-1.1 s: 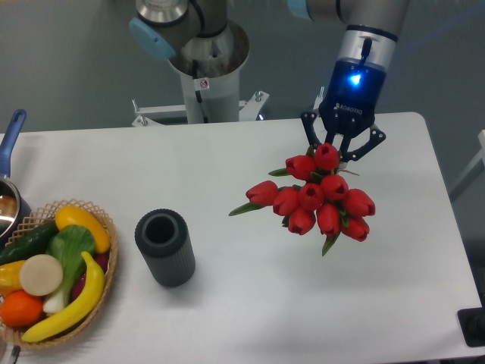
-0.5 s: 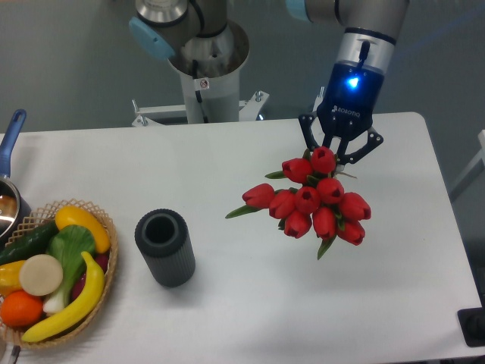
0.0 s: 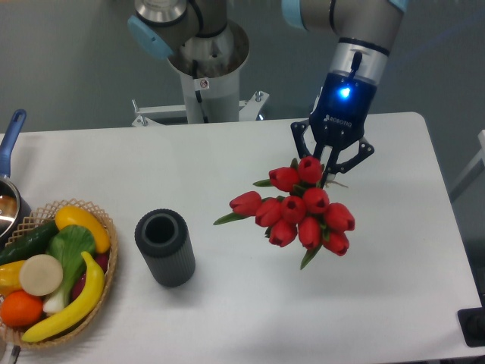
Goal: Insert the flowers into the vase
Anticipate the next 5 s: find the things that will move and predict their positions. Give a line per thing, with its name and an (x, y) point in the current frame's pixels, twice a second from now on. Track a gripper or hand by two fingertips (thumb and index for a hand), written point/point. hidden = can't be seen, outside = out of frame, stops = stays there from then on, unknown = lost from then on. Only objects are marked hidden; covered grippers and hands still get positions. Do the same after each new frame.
red tulip bouquet: (298, 208) (255, 188) (215, 170) (175, 153) (144, 145) (145, 173) (144, 191) (142, 203) (140, 213) (136, 221) (133, 226)
gripper: (318, 192)/(310, 189) (284, 193)/(276, 189) (226, 178)/(219, 172) (168, 177)/(162, 170) (167, 183)/(162, 176) (161, 208)/(156, 200) (159, 213)/(154, 206) (157, 219)/(152, 212) (156, 225)/(152, 218) (153, 230)/(149, 223) (152, 234)/(148, 227)

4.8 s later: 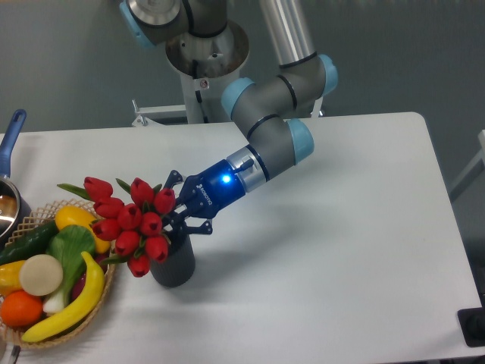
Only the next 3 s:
red tulip bouquet: (133, 225) (133, 227) (139, 231) (145, 230) (144, 230) (130, 248) (121, 260)
dark grey ribbed vase: (165, 248) (165, 248) (165, 248) (165, 248) (165, 248) (155, 263) (151, 275)
human hand: outside outside outside (161, 356)/(187, 360) (154, 299)/(201, 259) (144, 302)/(184, 261) (138, 310)/(181, 265)
gripper: (151, 233)/(148, 226) (153, 236)/(147, 226) (164, 241)/(149, 217) (182, 242)/(155, 202) (222, 226)/(190, 193) (298, 210)/(260, 186) (396, 136)/(348, 129)

